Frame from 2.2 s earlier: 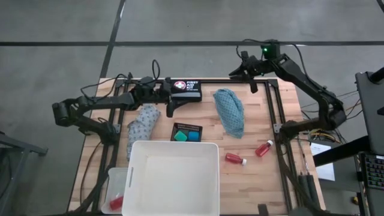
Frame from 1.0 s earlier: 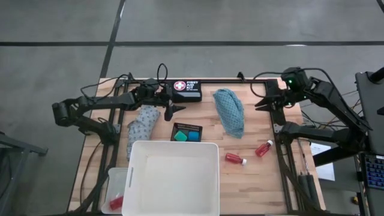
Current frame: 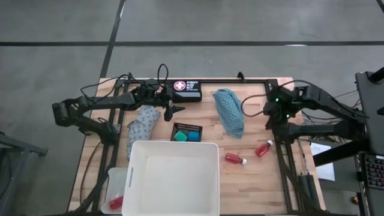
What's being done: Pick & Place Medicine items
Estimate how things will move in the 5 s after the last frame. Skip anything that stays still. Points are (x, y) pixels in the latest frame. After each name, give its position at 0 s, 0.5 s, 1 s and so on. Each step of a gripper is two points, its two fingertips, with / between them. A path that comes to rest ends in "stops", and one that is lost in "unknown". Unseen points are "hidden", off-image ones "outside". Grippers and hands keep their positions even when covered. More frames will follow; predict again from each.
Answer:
robot's right gripper: (266, 130)/(266, 128) (265, 140)/(265, 138) (263, 144)/(263, 138) (263, 148)/(261, 137) (260, 146)/(260, 137) (255, 146)/(259, 140) (254, 144)/(264, 145) (254, 150)/(263, 153) (261, 148)/(270, 151) (259, 148)/(268, 151) (258, 148)/(265, 150)

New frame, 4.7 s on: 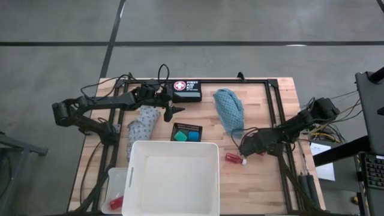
red bottle with white cap: (263, 147) (263, 146) (256, 129) (256, 113) (259, 97) (263, 81) (239, 84) (214, 89) (207, 90) (201, 90) (194, 93)
robot's left gripper: (184, 99)/(185, 109) (184, 99)/(185, 109) (184, 99)/(185, 109) (184, 99)/(185, 109) (184, 99)/(185, 109) (184, 100)/(185, 110) (184, 100)/(185, 110) (185, 97)/(186, 107) (188, 75)/(188, 82) (192, 78)/(191, 89) (191, 77)/(191, 88)
robot's right gripper: (258, 148)/(267, 151) (258, 148)/(265, 150) (252, 135)/(259, 137) (247, 115)/(252, 113) (269, 99)/(268, 91) (260, 92)/(262, 82) (232, 92)/(237, 84) (214, 96)/(219, 89) (214, 91)/(218, 85) (199, 96)/(202, 88) (197, 100)/(199, 92)

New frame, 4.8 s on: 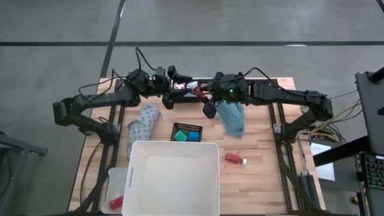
red bottle with white cap: (197, 91) (189, 97) (181, 103) (172, 109) (173, 108) stops
robot's left gripper: (192, 79)/(191, 90) (191, 77)/(191, 88) (193, 82)/(192, 92) (193, 83)/(192, 93) (191, 87)/(193, 96) (180, 91)/(184, 100) (175, 99)/(179, 108) (174, 102)/(177, 110) (175, 102)/(178, 110) (175, 109)/(178, 117) (176, 106)/(179, 114)
robot's right gripper: (196, 98)/(199, 90) (196, 99)/(198, 91) (193, 97)/(195, 89) (193, 97)/(195, 90) (197, 98)/(199, 90) (201, 91)/(204, 84) (201, 91)/(204, 84) (202, 92)/(204, 85) stops

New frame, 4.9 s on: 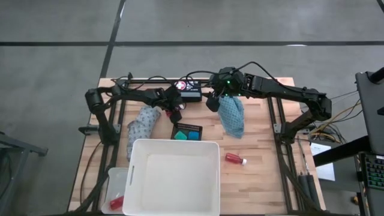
red bottle with white cap: (175, 110) (175, 110) (175, 110) (173, 102) (169, 91) (165, 86) (163, 95) (159, 103) (148, 103) (138, 109) (128, 123)
robot's left gripper: (176, 106)/(180, 114) (176, 107)/(179, 112) (176, 107)/(179, 112) (177, 104)/(181, 109) (174, 86)/(178, 90) (164, 78)/(167, 81) (168, 92)/(166, 96) (166, 103)/(163, 107) (152, 97)/(151, 101) (143, 107)/(142, 111) (133, 120)/(133, 123)
robot's right gripper: (202, 94)/(205, 87) (202, 94)/(205, 87) (202, 94)/(205, 87) (202, 94)/(205, 87) (202, 94)/(205, 87) (203, 91)/(206, 84) (205, 86)/(208, 79) (206, 89)/(210, 83) (213, 102)/(216, 96) (220, 111)/(223, 106) (222, 113)/(225, 108)

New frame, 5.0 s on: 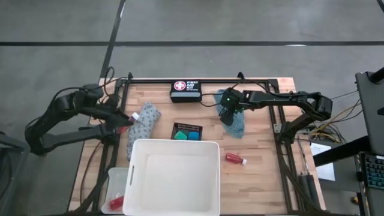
red bottle with white cap: (128, 123) (121, 128) (115, 132) (114, 134) (115, 135) (118, 134) (129, 124) (134, 127) (139, 130) (130, 137) (122, 142)
robot's left gripper: (133, 120)/(133, 123) (126, 125)/(128, 129) (117, 130)/(121, 131) (117, 131)/(122, 133) (117, 134)/(122, 134) (117, 136)/(122, 136) (135, 115)/(136, 120) (151, 95)/(151, 102) (151, 118)/(148, 127) (136, 133)/(133, 142) (125, 136)/(123, 146)

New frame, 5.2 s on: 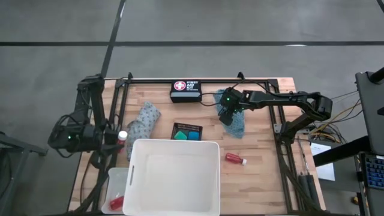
red bottle with white cap: (121, 142) (128, 135) (135, 129) (133, 131) (121, 149) (116, 167) (116, 174) (115, 177) (117, 181) (122, 186) (122, 189)
robot's left gripper: (125, 136)/(124, 145) (138, 137)/(137, 147) (146, 130)/(145, 139) (137, 122)/(139, 128) (124, 147)/(127, 151) (120, 165)/(124, 169) (115, 173)/(119, 179) (116, 175)/(117, 182) (124, 173)/(129, 178) (124, 180)/(130, 183) (122, 178)/(130, 181)

